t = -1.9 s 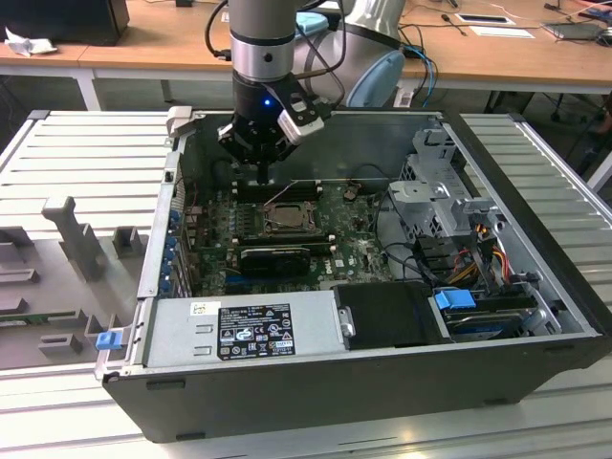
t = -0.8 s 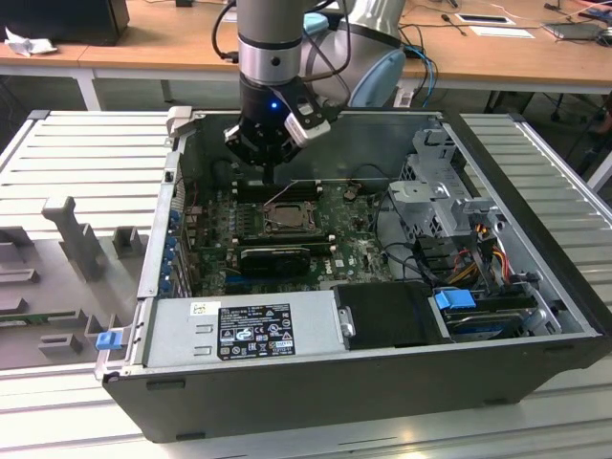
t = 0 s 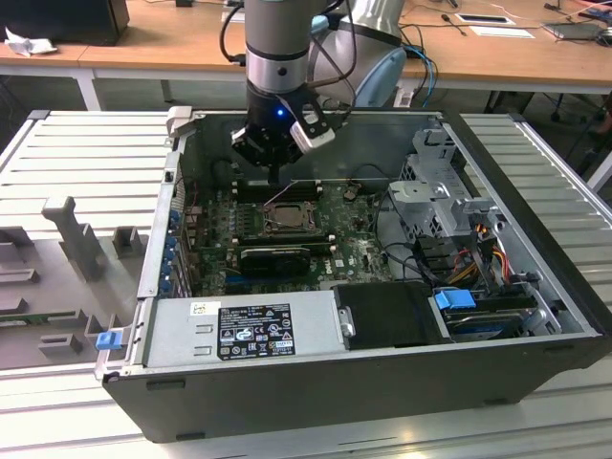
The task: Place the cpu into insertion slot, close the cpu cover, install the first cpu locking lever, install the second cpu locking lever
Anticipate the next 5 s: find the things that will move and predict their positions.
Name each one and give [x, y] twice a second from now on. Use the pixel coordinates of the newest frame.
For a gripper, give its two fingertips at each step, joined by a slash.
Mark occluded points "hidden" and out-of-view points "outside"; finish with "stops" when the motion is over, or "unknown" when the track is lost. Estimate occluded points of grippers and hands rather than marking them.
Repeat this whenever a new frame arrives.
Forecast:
gripper: [273, 182]/[273, 182] [274, 186]/[274, 186] [274, 187]/[274, 187] [274, 187]/[274, 187] [276, 189]/[276, 189] [279, 189]/[278, 189] [279, 189]/[279, 189] [281, 190]/[280, 190] [284, 192]/[284, 192] [288, 192]/[288, 193] [291, 193]/[291, 193]

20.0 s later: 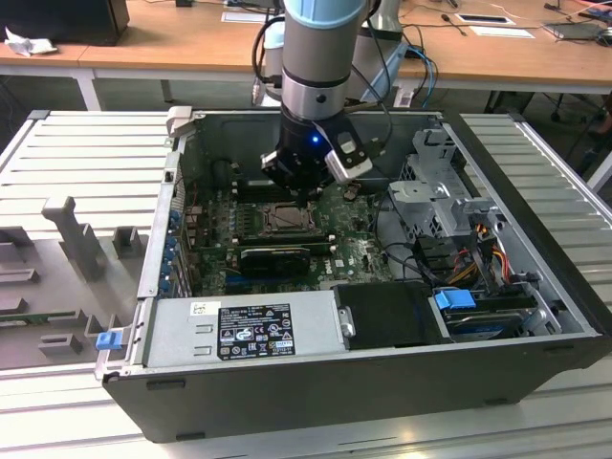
gripper: [302, 206]/[301, 206] [303, 213]/[302, 213] [303, 215]/[303, 215] [304, 222]/[304, 222] [305, 225]/[304, 225] [305, 229]/[305, 229] [301, 224]/[300, 224] [285, 227]/[284, 227] [274, 229]/[273, 229] [268, 235]/[267, 235] [265, 235]/[265, 235]

